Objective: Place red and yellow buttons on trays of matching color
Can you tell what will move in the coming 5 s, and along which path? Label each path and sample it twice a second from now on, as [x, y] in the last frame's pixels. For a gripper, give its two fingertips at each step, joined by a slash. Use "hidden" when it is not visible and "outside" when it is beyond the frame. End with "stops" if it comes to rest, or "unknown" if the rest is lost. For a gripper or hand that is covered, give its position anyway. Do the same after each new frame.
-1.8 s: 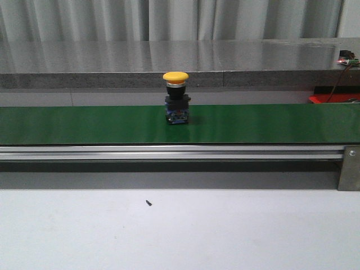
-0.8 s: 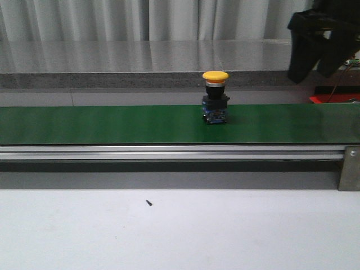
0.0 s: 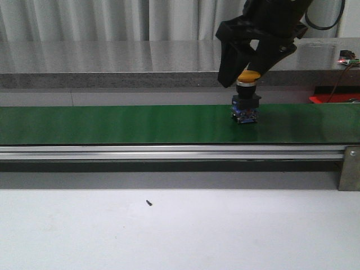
yellow push button: [246, 97] [275, 74] [299, 56] hidden hidden hidden hidden hidden hidden hidden hidden
robot's right gripper: [230, 83]/[254, 79] [233, 83]/[249, 81] [309, 37]/[329, 38] outside outside outside outside outside outside outside outside

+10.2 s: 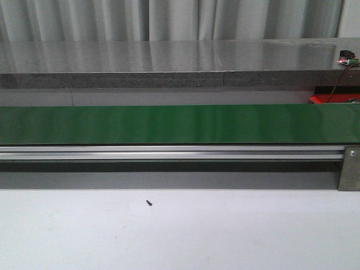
red push button: hidden hidden hidden [19, 100] [34, 100] [53, 99] [71, 99] [89, 99] [106, 99] [125, 98] [142, 98]

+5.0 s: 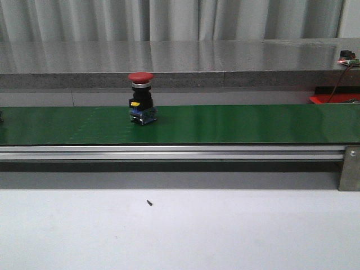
red push button: [142, 98] [160, 98] [178, 98] [193, 97] [207, 96] [275, 41] hidden hidden hidden hidden hidden
red push button: [1, 114] [4, 101] [18, 100] [35, 100] [52, 100] [70, 100] [89, 100] [109, 100] [128, 100] [145, 100] [164, 99]
robot's right gripper: outside outside [255, 25]/[276, 28] [198, 65]/[225, 66] [199, 87]/[215, 87] [266, 28]/[283, 30] outside outside outside outside [347, 51]/outside

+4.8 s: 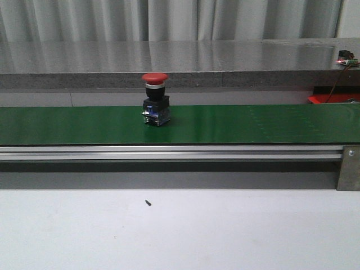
red push button: [156, 100] [176, 99] [196, 99] [217, 98] [235, 98] [310, 71] [355, 54] hidden hidden hidden hidden
robot's right gripper: outside [302, 66]/[330, 68] [239, 80]/[261, 76] [231, 93]/[251, 86] [227, 95]/[240, 91] [267, 60]/[282, 57] outside outside outside outside outside

